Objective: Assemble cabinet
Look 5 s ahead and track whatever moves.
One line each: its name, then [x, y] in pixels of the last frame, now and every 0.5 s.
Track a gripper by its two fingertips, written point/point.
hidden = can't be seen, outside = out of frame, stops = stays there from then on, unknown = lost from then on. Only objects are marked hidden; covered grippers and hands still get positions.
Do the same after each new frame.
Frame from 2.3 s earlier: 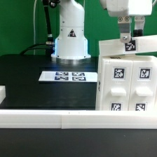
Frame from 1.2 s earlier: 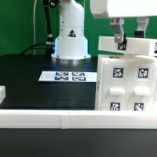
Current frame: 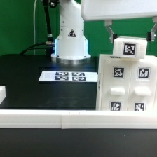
gripper: [118, 42]/[146, 41] [120, 43]/[145, 41] [123, 43]/[142, 41] [127, 42]/[138, 41] [132, 42]/[133, 42] [136, 42]/[134, 42] [140, 35]/[141, 32] [134, 33]/[156, 32] [130, 33]/outside [123, 33]/outside [122, 34]/outside

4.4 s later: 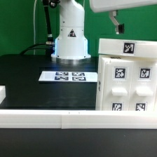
white cabinet top block: [130, 48] [130, 48] [130, 48] [130, 48] [130, 48] [130, 49] [131, 49] stops
gripper: [124, 33]/outside [123, 34]/outside [124, 36]/[156, 31] [127, 45]/[147, 40] [124, 51]/[141, 45] [125, 50]/[138, 46] [122, 50]/[141, 46] [119, 50]/[145, 47] [118, 50]/[147, 48] [119, 49]/[145, 49] [124, 49]/[141, 49]

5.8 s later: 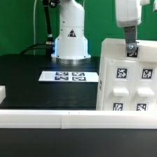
white cabinet top block: [132, 50] [130, 51] [130, 51] stops
gripper: [132, 49]/[131, 51] [134, 48]/[130, 51] [137, 43]/[134, 45] [136, 43]/[137, 44] [137, 38]/[142, 37] [135, 37]/[150, 35] [124, 40]/outside [119, 39]/outside [117, 42]/outside [119, 43]/[151, 37] [127, 49]/[145, 43]

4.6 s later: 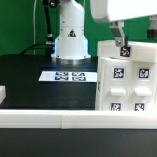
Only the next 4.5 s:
gripper: [121, 44]/[150, 38] [126, 52]/[144, 45] [123, 55]/[140, 49] [123, 54]/[138, 50] [120, 53]/[141, 50] [117, 52]/[145, 51] [116, 51]/[143, 51] [117, 51]/[140, 52] [125, 52]/[137, 54] [132, 52]/[133, 55]

